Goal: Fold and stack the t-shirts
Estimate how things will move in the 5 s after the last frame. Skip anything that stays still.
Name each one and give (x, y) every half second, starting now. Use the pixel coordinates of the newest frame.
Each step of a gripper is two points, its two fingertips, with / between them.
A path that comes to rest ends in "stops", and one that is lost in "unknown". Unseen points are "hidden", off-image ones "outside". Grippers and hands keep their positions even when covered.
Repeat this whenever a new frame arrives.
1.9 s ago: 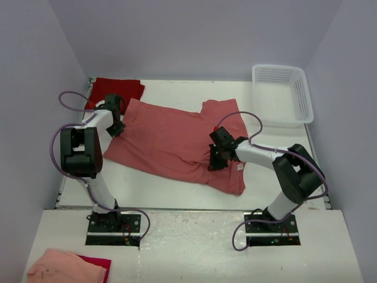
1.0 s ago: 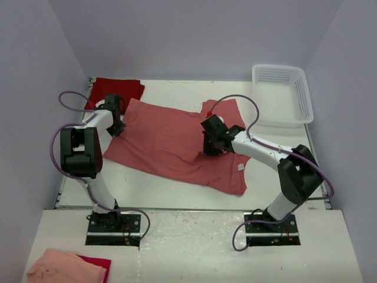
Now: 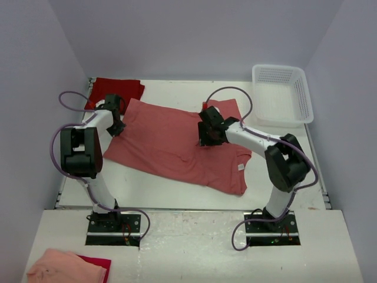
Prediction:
salmon pink t-shirt: (181, 144) (181, 144) (181, 144) (181, 144) (180, 144) (180, 145) (180, 145) (180, 145) (179, 146) (181, 152) (181, 152)
robot's left gripper: (117, 135)/(117, 135) (116, 134)/(116, 134) (115, 135)/(115, 135) (114, 136)/(114, 136) (112, 136)/(112, 136) (106, 133)/(111, 129) (117, 145)/(117, 145) (119, 155)/(119, 155) (116, 157)/(116, 157) (117, 176)/(117, 176) (117, 155)/(117, 155)
robot's right gripper: (201, 144)/(210, 144) (214, 168)/(214, 168) (215, 171)/(215, 171) (215, 174)/(215, 174) (214, 174)/(214, 174) (220, 174)/(220, 174) (218, 155)/(218, 155) (217, 150)/(217, 150) (218, 152)/(218, 152) (219, 152)/(219, 152) (216, 149)/(222, 149)

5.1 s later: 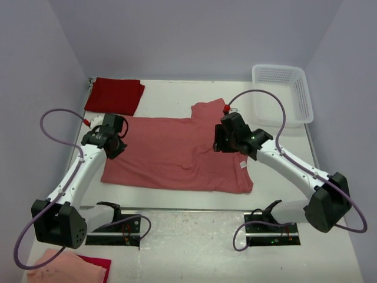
salmon pink t-shirt: (181, 152) (181, 152) (181, 152) (181, 152) (181, 152) (180, 153) (177, 158) (174, 162) (174, 169) stops
robot's left gripper: (118, 152)/(118, 152) (133, 117)/(133, 117) (144, 133)/(144, 133) (156, 156)/(156, 156) (158, 164)/(158, 164) (151, 169)/(151, 169) (148, 176)/(148, 176) (144, 185)/(144, 185) (144, 191)/(144, 191) (149, 158)/(149, 158) (158, 124)/(158, 124)
robot's right gripper: (214, 147)/(223, 147) (214, 120)/(214, 120) (212, 154)/(212, 154) (204, 162)/(204, 162) (202, 168)/(202, 168) (201, 168)/(201, 168) (199, 171)/(199, 171) (198, 180)/(198, 180) (198, 187)/(198, 187) (189, 156)/(207, 154) (209, 114)/(222, 115)

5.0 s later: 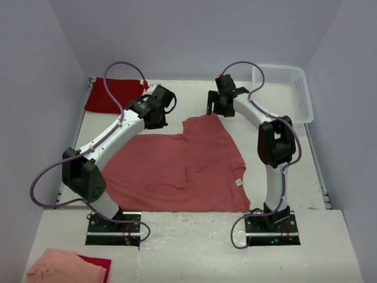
robot's left gripper: (157, 125)/(157, 125) (162, 119)/(162, 119) (164, 116)/(164, 116) (160, 115)/(160, 115) (158, 121)/(158, 121) (155, 124)/(155, 124) (155, 124)/(155, 124) (154, 129)/(154, 129) stops
robot's right gripper: (209, 114)/(223, 115) (209, 108)/(221, 110) (209, 122)/(221, 124) (213, 125)/(218, 126) (217, 126)/(217, 126) (205, 135)/(205, 135) (202, 166)/(213, 162) (200, 152)/(209, 150) (199, 134)/(207, 132) (198, 137)/(206, 135) (203, 140)/(203, 140)

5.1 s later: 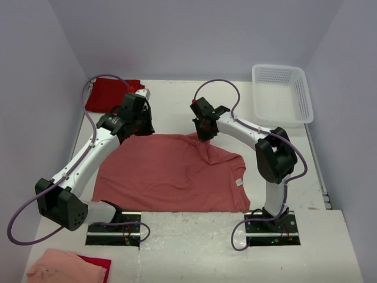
robot's left gripper: (153, 130)/(153, 130) (110, 132)/(121, 126) (106, 132)/(116, 127) (102, 134)/(112, 129) (105, 139)/(114, 134) (110, 136)/(110, 135) (113, 131)/(113, 131) (113, 130)/(116, 129) (100, 131)/(113, 123) (109, 132)/(118, 126) (109, 136)/(118, 129)
robot's right gripper: (203, 140)/(203, 140) (199, 143)/(199, 143) (196, 145)/(196, 145) (196, 145)/(196, 145) (197, 145)/(197, 145) (197, 146)/(197, 146) (209, 134)/(209, 134) (214, 110)/(214, 110) stops

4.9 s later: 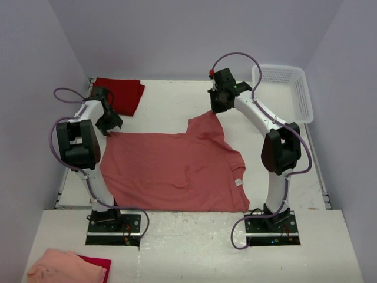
robot's left gripper: (110, 135)/(119, 128) (106, 139)/(115, 132) (107, 136)/(113, 132) (97, 131)/(105, 125) (101, 132)/(108, 126) (104, 134)/(111, 128) (107, 135)/(113, 129) (108, 136)/(114, 132) (111, 134)/(111, 134) stops
robot's right gripper: (214, 112)/(214, 112) (213, 113)/(213, 113) (213, 114)/(213, 114) (213, 114)/(213, 114) (213, 114)/(213, 114) (213, 114)/(213, 114) (213, 114)/(213, 114) (213, 114)/(213, 114) (213, 115)/(213, 115) (216, 111)/(216, 111) (222, 101)/(222, 101)

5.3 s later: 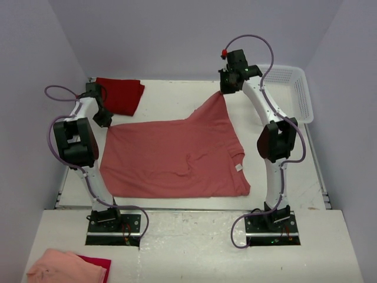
salmon pink t-shirt: (176, 155) (176, 150) (176, 151) (174, 153) (173, 157) (173, 160) (173, 162) stops
robot's left gripper: (109, 126)/(109, 126) (110, 119)/(110, 119) (113, 123)/(113, 123) (107, 125)/(107, 125) (107, 131)/(107, 131) (106, 138)/(106, 138) (105, 144)/(105, 144) (105, 150)/(105, 150) (105, 153)/(105, 153) (105, 155)/(107, 154) (89, 151)/(103, 140)
robot's right gripper: (222, 93)/(222, 93) (225, 91)/(225, 91) (230, 104)/(230, 104) (231, 113)/(231, 113) (232, 119)/(232, 119) (234, 131)/(234, 131) (235, 142)/(235, 142) (237, 147)/(237, 147) (236, 151)/(236, 151) (235, 153)/(235, 153) (232, 155)/(232, 155)

